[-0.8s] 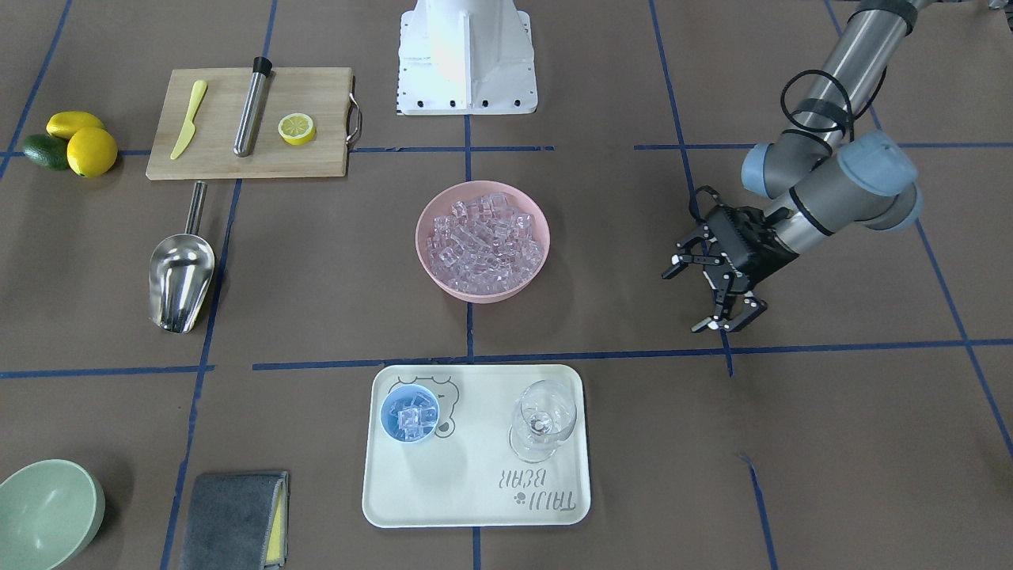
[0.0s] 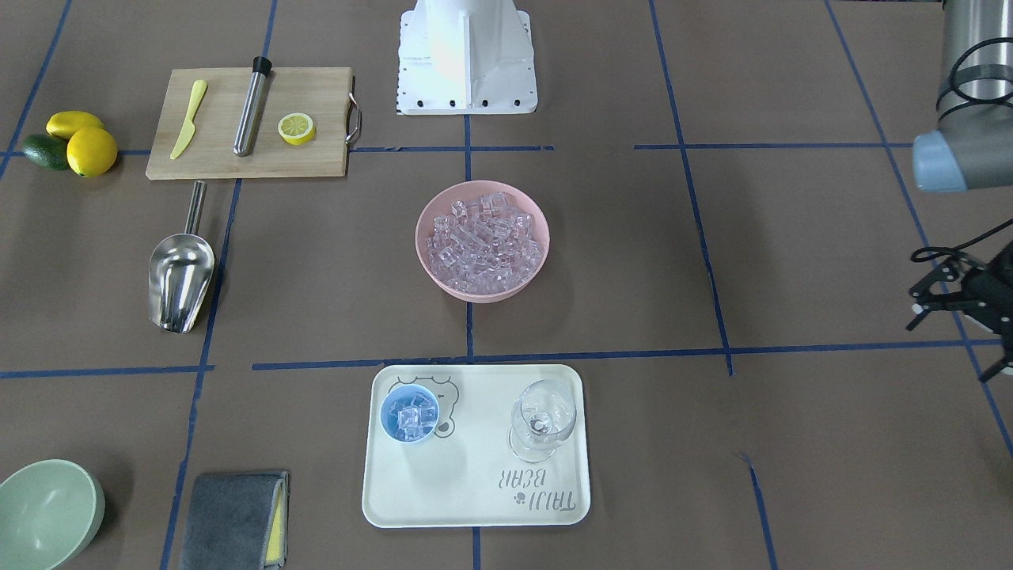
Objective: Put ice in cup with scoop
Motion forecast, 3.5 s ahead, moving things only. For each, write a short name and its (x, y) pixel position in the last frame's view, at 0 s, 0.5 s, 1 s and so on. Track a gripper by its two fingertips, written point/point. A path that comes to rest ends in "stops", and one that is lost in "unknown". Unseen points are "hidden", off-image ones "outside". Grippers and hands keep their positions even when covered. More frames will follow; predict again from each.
robot's left gripper: (984, 379)/(917, 332) outside outside outside outside outside stops

